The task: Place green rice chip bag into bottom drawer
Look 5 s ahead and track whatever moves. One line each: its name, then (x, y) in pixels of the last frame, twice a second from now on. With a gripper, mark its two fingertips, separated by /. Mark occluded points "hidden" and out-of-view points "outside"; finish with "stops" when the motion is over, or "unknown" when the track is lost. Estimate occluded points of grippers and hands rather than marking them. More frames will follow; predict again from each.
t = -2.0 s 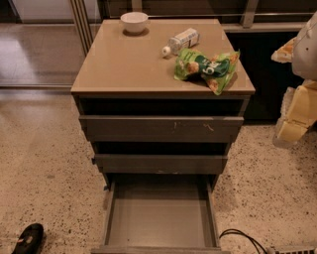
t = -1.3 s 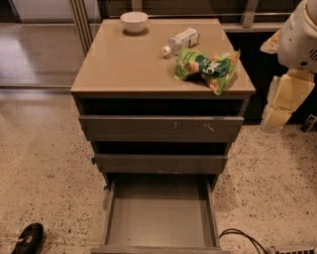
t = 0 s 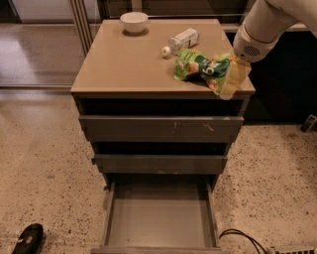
green rice chip bag: (207, 69) (207, 69) (207, 69) (207, 69) (207, 69) (207, 69) (205, 69) (204, 69) (203, 71) (200, 73) (195, 82)
robot gripper: (225, 97)/(231, 57) (224, 98)/(230, 57) (215, 93)/(222, 58) (201, 87)/(208, 56) (186, 86)/(194, 53) (187, 81)/(194, 55) (187, 75)/(192, 58) (188, 71)/(191, 62) (190, 66)/(192, 61) (188, 67)/(190, 61) (184, 74)/(186, 67)

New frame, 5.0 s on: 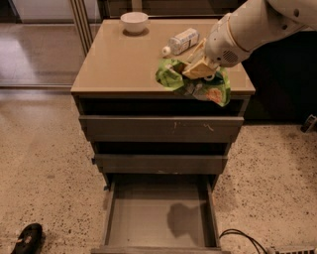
green rice chip bag: (195, 82) (195, 94) (203, 122) (203, 138) (204, 154) (193, 178) (181, 202) (179, 204) (173, 211) (166, 219) (163, 223)
robot gripper: (184, 74)/(186, 67) (184, 85)/(186, 78) (191, 113)/(193, 105) (192, 128)/(194, 121) (193, 144)/(195, 137) (185, 169)/(187, 162) (175, 193)/(177, 188) (173, 195)/(175, 190) (166, 203)/(169, 198) (159, 211)/(162, 206) (157, 215)/(159, 210)

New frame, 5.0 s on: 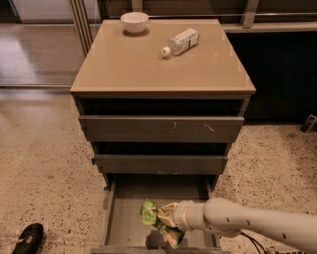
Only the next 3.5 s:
green rice chip bag: (163, 223) (160, 225) (156, 225) (153, 227) (152, 223) (153, 216) stops
robot gripper: (157, 215)/(159, 210) (154, 217)/(157, 212) (151, 217)/(153, 212) (148, 219)/(150, 215) (148, 215)/(150, 211) (149, 209)/(151, 205) stops

